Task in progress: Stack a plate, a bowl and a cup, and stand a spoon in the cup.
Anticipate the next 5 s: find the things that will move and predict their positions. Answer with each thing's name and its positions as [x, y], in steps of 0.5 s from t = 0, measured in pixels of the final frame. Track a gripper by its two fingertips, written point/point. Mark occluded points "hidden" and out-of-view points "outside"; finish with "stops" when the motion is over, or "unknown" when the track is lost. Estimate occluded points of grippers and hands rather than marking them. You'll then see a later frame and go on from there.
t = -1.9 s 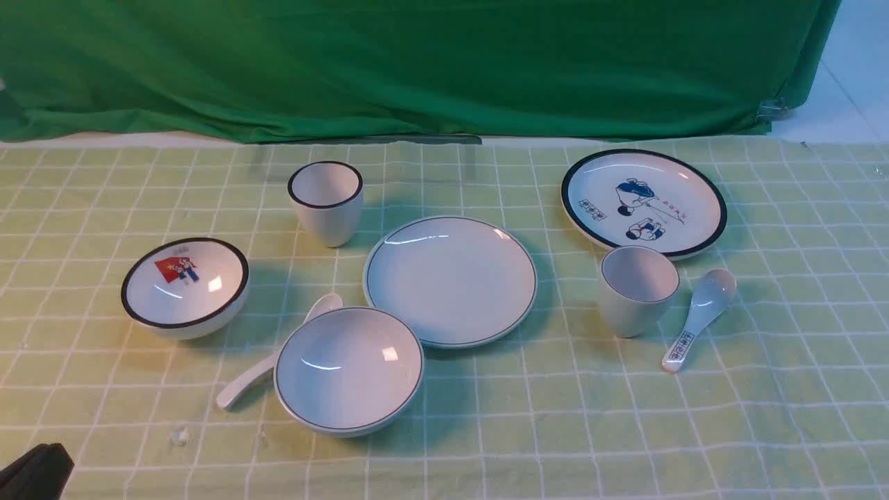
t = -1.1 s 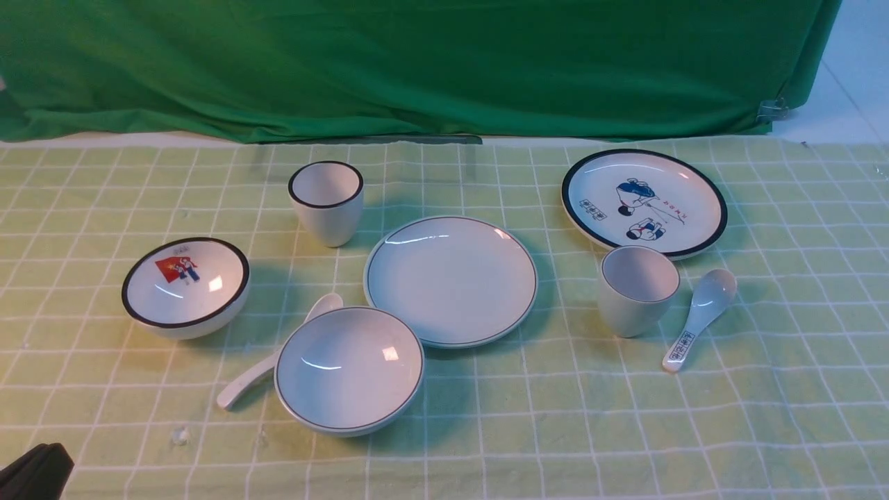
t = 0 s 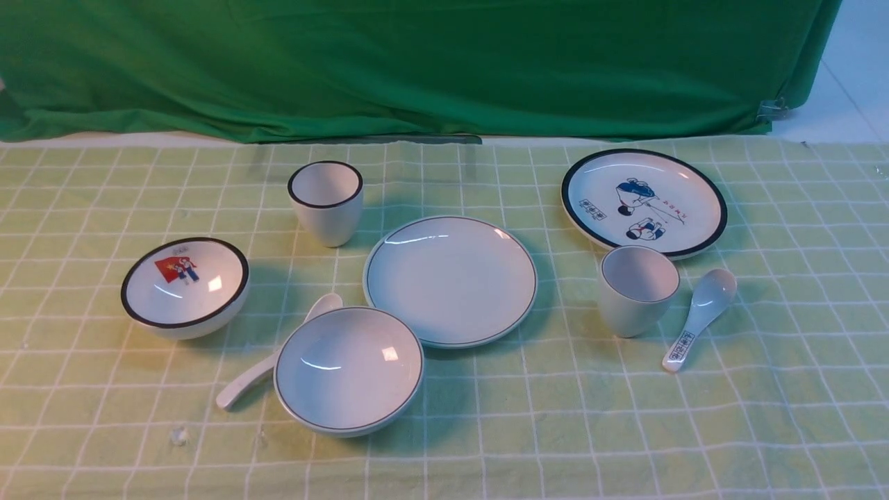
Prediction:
plain white bowl with thin rim line: [349, 372] [349, 372] [349, 372] [349, 372] [363, 343] [420, 233] [443, 265] [453, 268] stops
plain white cup with thin rim line: [639, 292] [639, 292] [639, 292] [639, 292] [639, 292] [639, 292] [639, 292] [639, 292] [639, 292] [653, 276] [562, 266]
robot's left gripper: outside outside [174, 365]/[178, 364] [253, 356]/[308, 336] [286, 358]/[299, 355] [345, 186]/[347, 186] [371, 242]/[376, 242] [363, 236]/[404, 237] [312, 101]/[370, 100] [201, 267]/[261, 283] [215, 280]/[273, 288]
robot's right gripper: outside outside [777, 452]/[781, 451] [661, 470]/[667, 466] [639, 475]/[648, 467] [632, 466]/[642, 455] [630, 463]/[640, 450] [650, 335]/[669, 324] [668, 283]/[713, 267] [668, 317]/[675, 314] [483, 263]/[490, 258]

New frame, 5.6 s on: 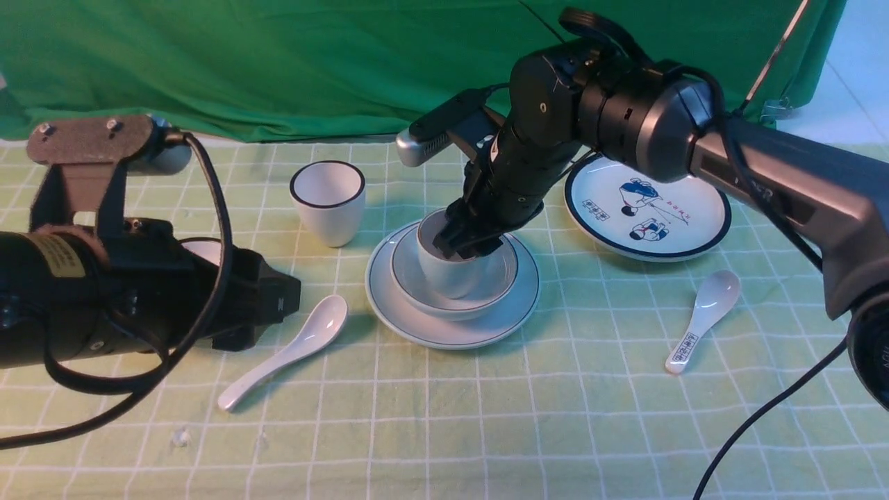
plain white ceramic spoon: [286, 353] [286, 353] [286, 353] [286, 353] [285, 352] [285, 352] [288, 352] [288, 386] [290, 415] [296, 414] [322, 391]
robot's left gripper: [216, 272]/[275, 278] [261, 318]/[299, 320] [275, 335]/[329, 338] [314, 276]/[315, 276] [318, 312]/[319, 312] [340, 333]/[340, 333] [318, 263]/[318, 263] [349, 348]/[350, 348] [334, 430]/[335, 430] [264, 433]/[265, 433] [270, 383]/[272, 384]
robot's right gripper: [467, 301]/[492, 282] [510, 189]/[529, 174] [646, 397]/[662, 377] [626, 365]/[641, 349] [619, 350]/[635, 333] [621, 348]/[637, 331] [630, 346]/[634, 342] stops

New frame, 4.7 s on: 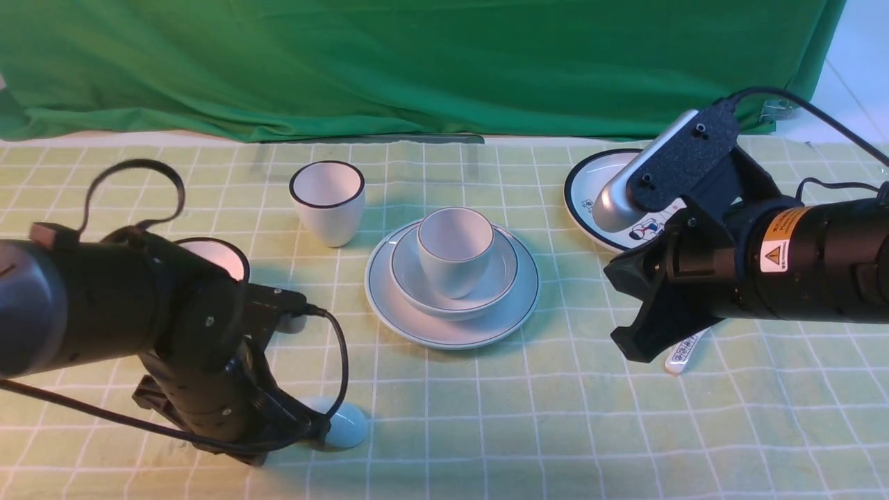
plain white ceramic spoon: [299, 414] [338, 376] [338, 376] [333, 375] [353, 319] [423, 181] [448, 186] [448, 208] stops
robot's left gripper: [257, 434]/[259, 435] [322, 319]/[323, 319] [295, 328]/[332, 321] [305, 331]/[340, 326] [308, 283]/[319, 282] [396, 80]/[406, 80] [427, 137]/[443, 141] [294, 94]/[320, 99] [113, 132]/[115, 133] [22, 194]/[24, 194] [22, 193]/[23, 194]
robot's right gripper: [627, 340]/[632, 336] [626, 341]/[632, 335] [624, 338]/[631, 331] [623, 339]/[632, 330] [623, 339]/[632, 330] [615, 322]/[626, 312] [614, 321]/[625, 310] [740, 349]/[743, 345] outside [779, 293]/[782, 291] [699, 368]/[704, 364]

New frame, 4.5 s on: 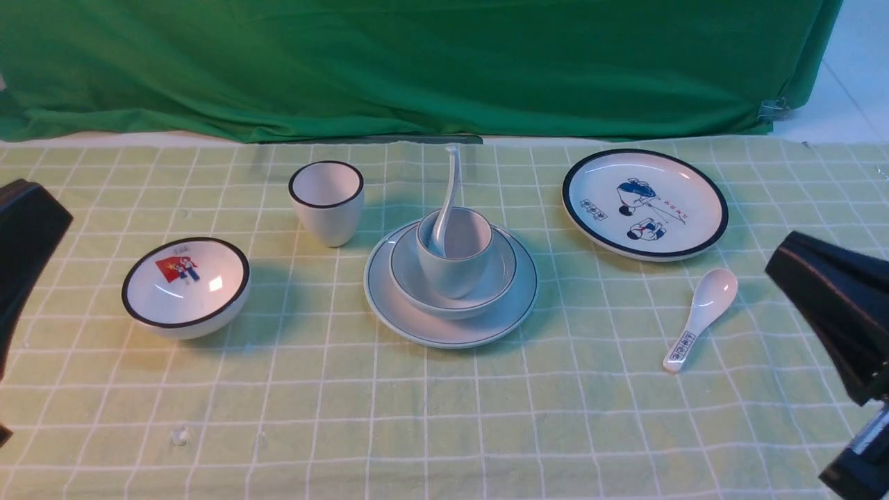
robot's left gripper: [22, 194]/[24, 194] [22, 193]/[23, 194] [24, 195]/[26, 195] [29, 200]/[31, 201] [29, 201]/[31, 201] [29, 201]/[31, 201] [63, 246]/[65, 246] [45, 420]/[48, 420] [16, 456]/[19, 456] stops
robot's right gripper: [779, 293]/[782, 291] [699, 368]/[704, 364] [844, 474]/[853, 467] outside outside outside outside stops

